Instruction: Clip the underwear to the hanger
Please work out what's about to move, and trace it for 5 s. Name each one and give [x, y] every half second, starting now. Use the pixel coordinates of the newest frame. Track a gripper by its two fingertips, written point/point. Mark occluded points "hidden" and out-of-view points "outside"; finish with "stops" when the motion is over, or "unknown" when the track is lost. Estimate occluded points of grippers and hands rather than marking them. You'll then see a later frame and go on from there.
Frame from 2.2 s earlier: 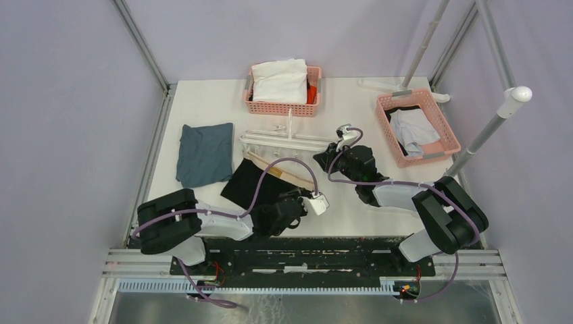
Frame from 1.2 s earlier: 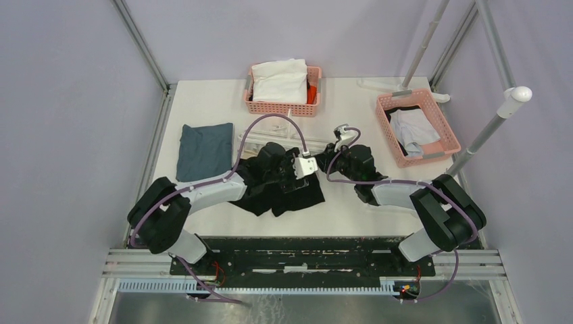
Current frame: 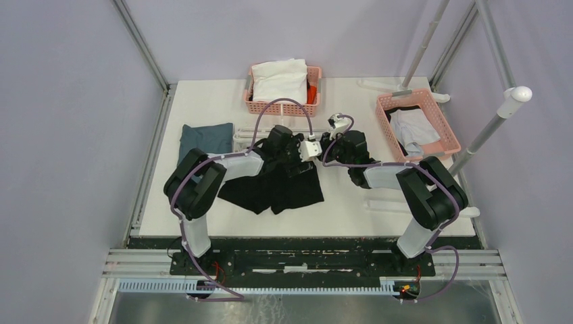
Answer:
robot's left gripper: [299, 151]/[305, 169] [301, 162]/[302, 165] [295, 148]/[295, 148] [294, 194]/[295, 198] [298, 179]/[303, 197] [292, 169]/[293, 190] [296, 170]/[293, 189] [294, 175]/[291, 194] [291, 181]/[290, 188] [291, 181]/[291, 189] [292, 175]/[291, 193]

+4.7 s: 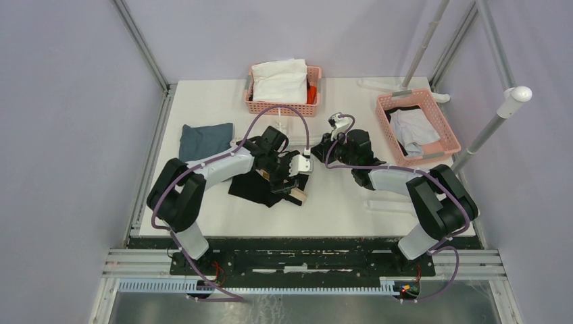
robot's left gripper: [291, 175]/[290, 193] [289, 183]/[289, 191] [291, 174]/[291, 174] [295, 186]/[298, 199] [297, 181]/[299, 201] [294, 172]/[294, 192] [303, 176]/[303, 193] [307, 180]/[307, 180] [299, 158]/[304, 170] [292, 166]/[292, 181] [286, 176]/[285, 189]

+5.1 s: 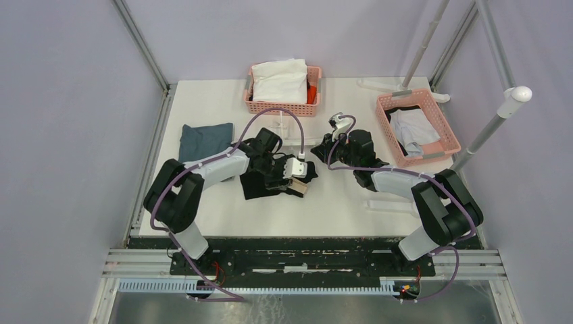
robot's left gripper: [288, 176]/[286, 189] [290, 172]/[288, 187] [290, 174]/[288, 188] [287, 180]/[286, 186] [287, 178]/[286, 190] [291, 171]/[290, 184] [289, 182]/[288, 189] [287, 188]/[287, 188] [301, 183]/[301, 183] [304, 186]/[307, 194] [307, 177]/[311, 194]

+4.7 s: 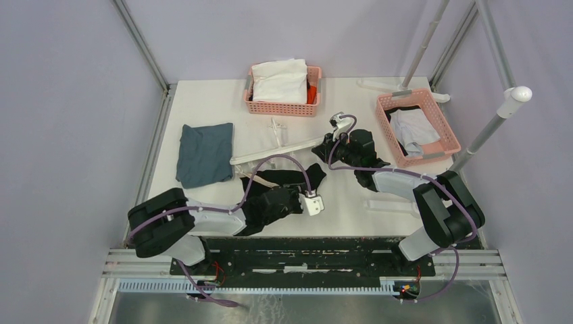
robot's left gripper: [305, 184]/[309, 195] [306, 178]/[308, 196] [309, 189]/[306, 204] [310, 187]/[308, 198] [309, 191]/[309, 191] [310, 182]/[310, 182] [312, 181]/[312, 181] [314, 177]/[314, 177] stops
robot's right gripper: [314, 148]/[316, 147] [314, 149]/[316, 148] [314, 150]/[316, 148] [315, 150]/[317, 149] [315, 149]/[317, 148] [315, 154]/[317, 153] [313, 156]/[315, 155] [311, 159]/[313, 158] stops

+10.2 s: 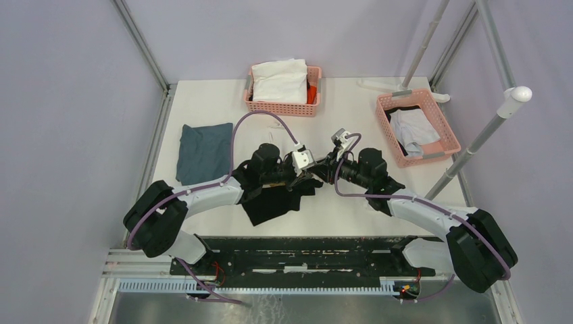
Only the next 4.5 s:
black underwear with beige waistband: [276, 195] [274, 198] [273, 199] [273, 200] [273, 201] [272, 203] [274, 207] [278, 210] stops
white clip hanger: [277, 165] [278, 167] [280, 168] [280, 168] [280, 170] [278, 173] [280, 179] [284, 188] stops
robot's left gripper: [312, 176]/[312, 176] [310, 178]/[310, 178] [310, 180]/[310, 180] [310, 181]/[310, 181] [309, 181]/[309, 181] [309, 183]/[309, 183] [307, 183]/[308, 186] [297, 177]/[301, 187] [270, 167]/[282, 169] [273, 167]/[288, 167]
robot's right gripper: [309, 167]/[311, 165] [307, 171]/[308, 169] [306, 173]/[307, 171] [306, 174]/[307, 172] [306, 175]/[307, 172] [304, 179]/[310, 169] [309, 181]/[318, 168] [324, 186]/[337, 176] [326, 194]/[339, 185] [326, 194]/[340, 185]

